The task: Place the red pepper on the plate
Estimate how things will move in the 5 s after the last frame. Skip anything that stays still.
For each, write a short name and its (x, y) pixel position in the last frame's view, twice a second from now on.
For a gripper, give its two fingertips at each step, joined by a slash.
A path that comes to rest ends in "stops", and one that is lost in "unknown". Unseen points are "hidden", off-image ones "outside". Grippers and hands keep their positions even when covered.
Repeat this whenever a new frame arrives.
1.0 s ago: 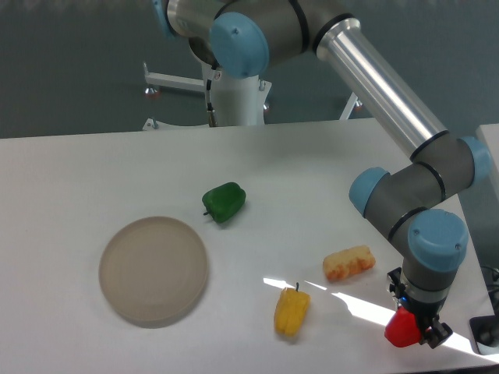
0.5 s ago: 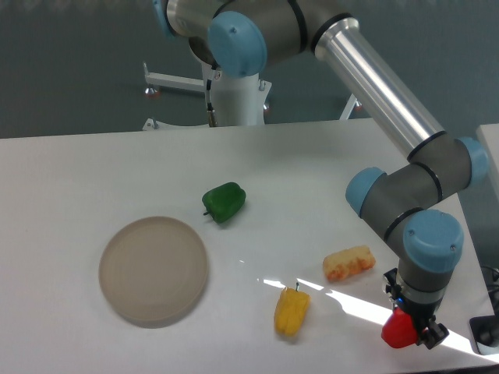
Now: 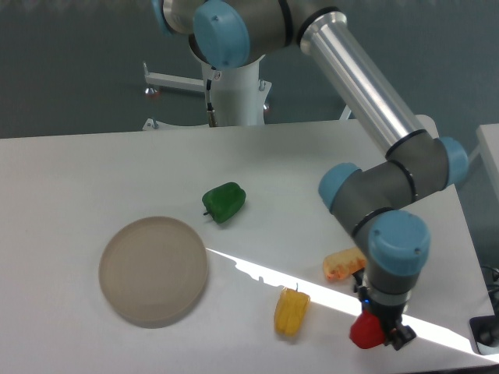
red pepper: (369, 330) (275, 310) (194, 263) (175, 264) (157, 264) (148, 265) stops
robot gripper: (361, 315)/(388, 340) (267, 300)/(294, 319) (182, 254)/(209, 272) (163, 255)/(190, 271) (143, 257)/(171, 270) (134, 258)/(162, 271) (133, 261)/(161, 272) (133, 263)/(161, 274) (133, 263)/(161, 274) (132, 263)/(162, 275) (131, 262)/(165, 277)

